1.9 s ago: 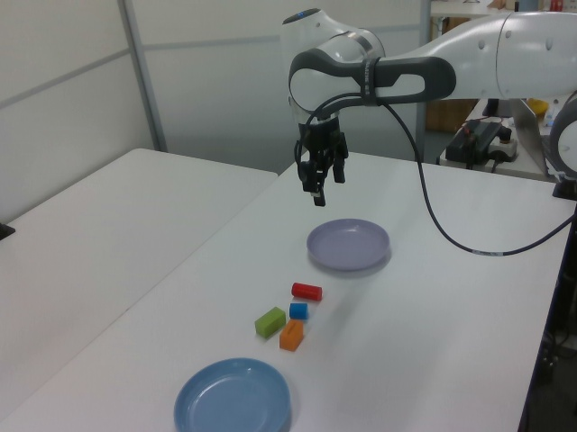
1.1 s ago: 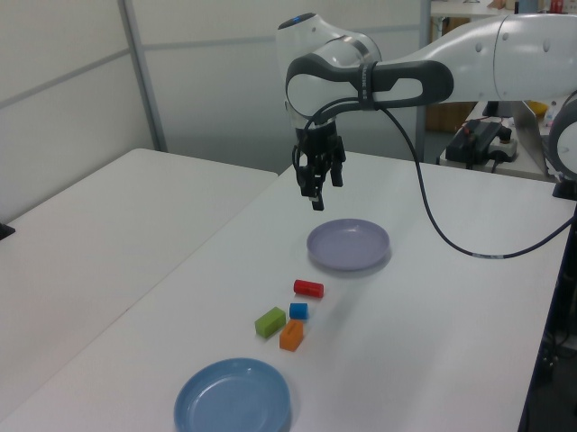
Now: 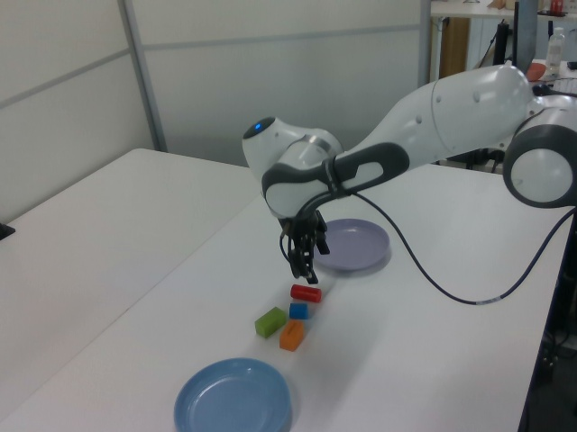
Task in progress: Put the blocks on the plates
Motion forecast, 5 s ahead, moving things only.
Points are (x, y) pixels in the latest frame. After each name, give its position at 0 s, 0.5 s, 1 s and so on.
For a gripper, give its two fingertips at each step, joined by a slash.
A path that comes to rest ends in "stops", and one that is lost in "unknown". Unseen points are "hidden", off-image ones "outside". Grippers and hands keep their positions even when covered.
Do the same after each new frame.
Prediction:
red cylinder block: (306, 293) (307, 291) (307, 291) (307, 292) (309, 289) (309, 252) (323, 245) (332, 249) stops
gripper: (326, 255)/(315, 282) (327, 267)/(317, 296) (314, 273)/(303, 303) (317, 275)/(308, 302) (315, 284)/(311, 295) (312, 256)/(306, 265) (336, 234)/(330, 243) (339, 244)/(333, 253) (343, 231)/(328, 253) (328, 227)/(310, 252) (299, 251)/(282, 278)

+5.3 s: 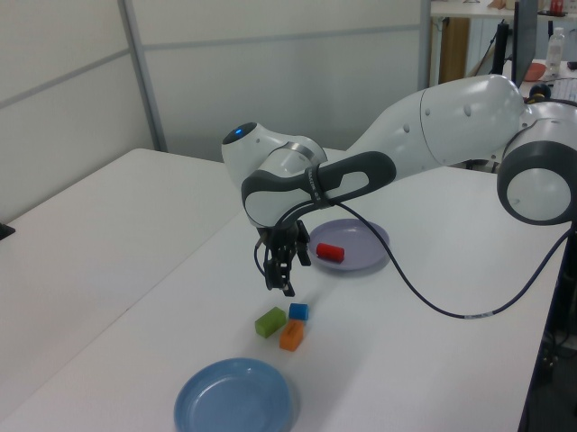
green rectangular block: (270, 322) (270, 322) (270, 322) (270, 322) (271, 323) (271, 322) (261, 321) (241, 337) (232, 371) (229, 384) (227, 386)
gripper: (307, 266)/(291, 294) (299, 281)/(286, 311) (285, 293)/(267, 324) (284, 300)/(260, 329) (282, 304)/(257, 333) (283, 309)/(262, 337) (278, 311)/(261, 332) (247, 325)/(229, 349) (241, 363)/(225, 392) (244, 363)/(224, 400) (271, 309)/(252, 344)

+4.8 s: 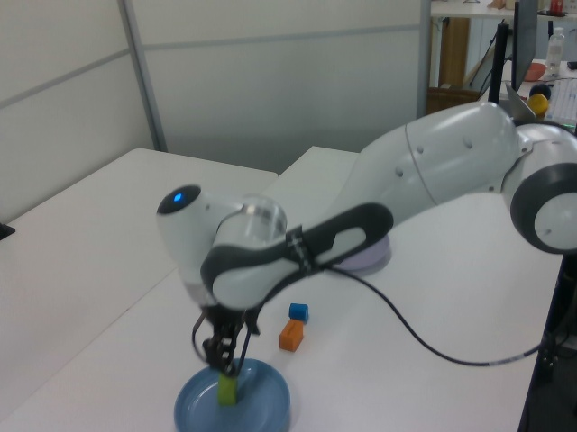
orange rectangular block: (291, 335) (291, 335) (291, 335) (291, 335) (291, 335) (290, 335) (288, 329) (267, 308) (255, 371) (261, 388) (260, 394)
gripper: (253, 338)/(232, 376) (298, 295)/(282, 328) (310, 300)/(297, 333) (311, 311)/(299, 344) (307, 320)/(296, 353) (300, 328)/(291, 354) (297, 328)/(291, 347) (275, 307)/(267, 326) (262, 366)/(255, 389) (270, 382)/(263, 407) (265, 365)/(254, 404)

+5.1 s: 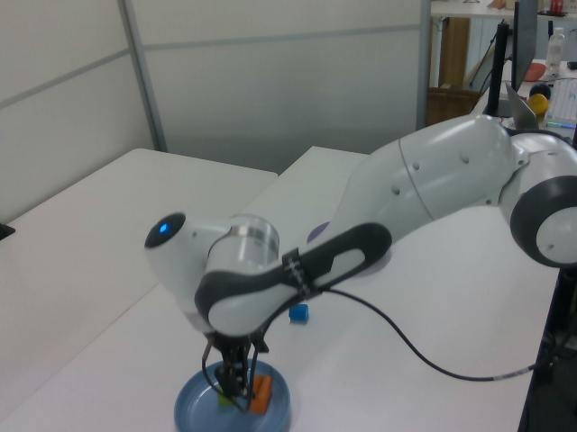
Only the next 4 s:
blue cylinder block: (298, 311) (298, 311) (298, 311) (299, 311) (300, 300) (314, 251) (360, 225) (363, 238) (363, 240)
gripper: (264, 357)/(251, 398) (295, 281)/(277, 311) (313, 288)/(298, 317) (308, 301)/(297, 322) (305, 307)/(300, 318) (322, 243)/(314, 253) (371, 226)/(362, 234) (372, 232)/(358, 245) (365, 178)/(340, 194)

